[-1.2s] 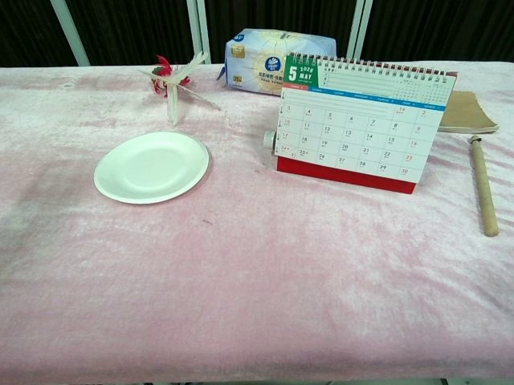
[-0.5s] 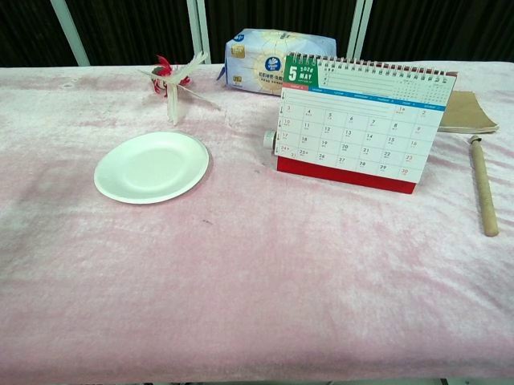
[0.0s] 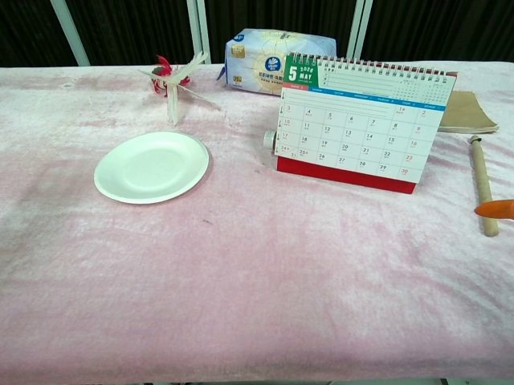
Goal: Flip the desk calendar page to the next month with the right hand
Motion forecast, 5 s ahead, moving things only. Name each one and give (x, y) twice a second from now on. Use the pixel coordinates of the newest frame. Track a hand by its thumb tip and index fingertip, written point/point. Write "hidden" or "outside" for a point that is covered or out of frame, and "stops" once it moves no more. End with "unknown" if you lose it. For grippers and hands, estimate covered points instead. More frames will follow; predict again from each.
May calendar page: (361, 118) (361, 118) (361, 118) (361, 117) (361, 117) (361, 116) (360, 117) (358, 117) (357, 116) (367, 82) (384, 27)
right robot hand: (512, 287)/(475, 210) (462, 264)/(414, 193) (435, 248)/(403, 186) (431, 234)/(403, 175) (436, 234)/(410, 177) (440, 235)/(414, 181) (433, 230)/(409, 182) (425, 221)/(402, 182) (425, 223)/(399, 183) (419, 185)/(395, 131) (410, 116)/(389, 44)

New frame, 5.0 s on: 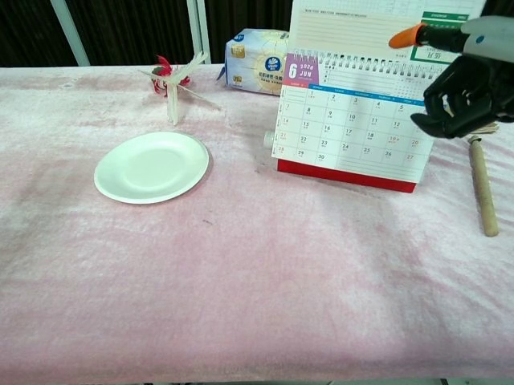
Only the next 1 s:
right robot hand: (410, 116)/(389, 44) (409, 89)/(390, 3) (419, 123)/(388, 37)

